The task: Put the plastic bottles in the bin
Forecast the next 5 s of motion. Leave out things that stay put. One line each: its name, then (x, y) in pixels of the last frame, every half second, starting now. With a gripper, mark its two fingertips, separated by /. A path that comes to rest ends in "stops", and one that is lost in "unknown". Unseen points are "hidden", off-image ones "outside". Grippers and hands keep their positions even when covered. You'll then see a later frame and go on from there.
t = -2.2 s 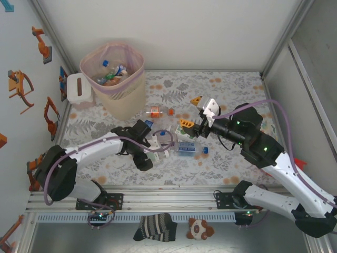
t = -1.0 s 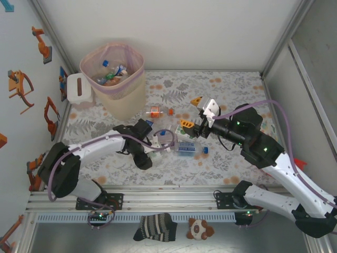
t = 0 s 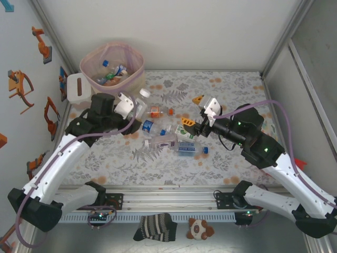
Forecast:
clear bottle with white cap: (138, 106) (128, 84) (118, 63) (115, 53) (121, 62) (124, 65) stops
left gripper: (143, 116)/(130, 108) (134, 92)/(120, 87) (126, 69)/(111, 66) (122, 56)/(107, 57) (124, 58)/(113, 67) (126, 57)/(112, 70) (121, 53)/(104, 69) (123, 54)/(107, 69) (124, 57)/(108, 71) (118, 47)/(97, 60) (143, 78)/(115, 71)
right gripper: (182, 119)/(192, 100) (182, 118)/(193, 99) (182, 117)/(193, 99) (183, 116)/(194, 98) (183, 116)/(195, 98) (184, 115)/(196, 98) (185, 115)/(197, 98) (186, 115)/(198, 97) (186, 115)/(199, 97) (187, 113)/(200, 94) (187, 112)/(200, 94)

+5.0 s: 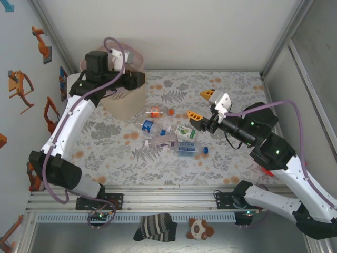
bottle with purple grape label: (162, 142) (162, 142) (162, 142) (162, 142) (162, 142) (162, 142) (161, 138) (159, 122) (152, 89) (134, 62) (118, 56)
left gripper: (143, 78)/(115, 71) (153, 109)/(135, 92) (160, 133)/(151, 110) (161, 141)/(158, 117) (163, 148)/(161, 126) (162, 148)/(161, 134) (161, 144)/(159, 131) (160, 129)/(154, 116) (156, 97)/(145, 85) (142, 66)/(126, 61) (126, 55)/(110, 58)

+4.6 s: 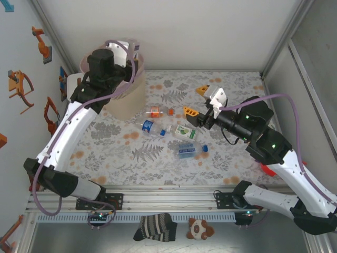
bottle with purple grape label: (129, 59) (115, 55) (107, 63) (109, 68) stops
left gripper: (137, 61)/(121, 58) (123, 54)/(107, 58) (112, 57)/(99, 67) (111, 61)/(100, 73) (109, 62)/(101, 75) (108, 61)/(99, 76) (104, 58)/(95, 77) (103, 57)/(93, 77) (106, 58)/(95, 76) (111, 57)/(96, 73) (116, 56)/(96, 68)

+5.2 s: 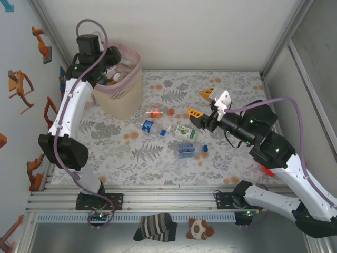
blue-tinted bottle with blue cap: (191, 150) (191, 150) (191, 150) (191, 150) (191, 150) (191, 150) (189, 144) (181, 129) (166, 111) (147, 92) (118, 68)
left gripper: (118, 56)/(96, 66) (144, 80)/(122, 73) (167, 109)/(152, 93) (181, 133)/(170, 115) (189, 152)/(183, 131) (190, 156)/(187, 139) (189, 151)/(186, 137) (181, 137)/(177, 123) (167, 119)/(158, 108) (151, 100)/(138, 91) (126, 74)/(110, 70)

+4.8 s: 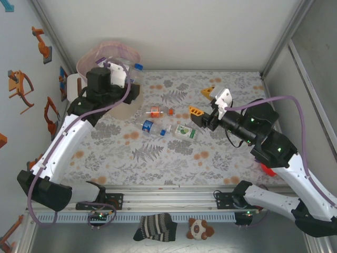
blue-tinted bottle with blue cap: (132, 80) (99, 53) hidden (102, 74) (102, 76) (102, 77) (104, 78) (104, 78) (104, 78) hidden (104, 78)
left gripper: (138, 86)/(123, 80) (109, 56)/(92, 57) (107, 60)/(92, 66) (109, 64)/(93, 73) (107, 57)/(90, 70) (108, 55)/(89, 69) (110, 63)/(92, 75) (107, 63)/(89, 75) (116, 66)/(95, 70) (139, 80)/(116, 72) (161, 102)/(145, 87)

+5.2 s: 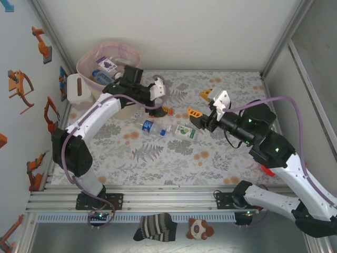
bottle with green label: (183, 132) (183, 132) (183, 132) (183, 131) (183, 118) (182, 92) (166, 66) (135, 49) (116, 46) (112, 51) (113, 55)
left gripper: (170, 111)/(156, 93) (181, 132)/(177, 108) (186, 139)/(185, 118) (183, 139)/(185, 124) (184, 125)/(183, 111) (185, 100)/(177, 87) (173, 71)/(158, 63) (144, 49)/(126, 52) (123, 42)/(108, 52) (118, 45)/(105, 58) (119, 48)/(107, 61)
right gripper: (188, 109)/(200, 93) (191, 108)/(202, 93) (192, 109)/(204, 93) (194, 109)/(206, 93) (194, 109)/(206, 93) (194, 109)/(206, 93) (194, 109)/(206, 93) (194, 109)/(205, 93) stops

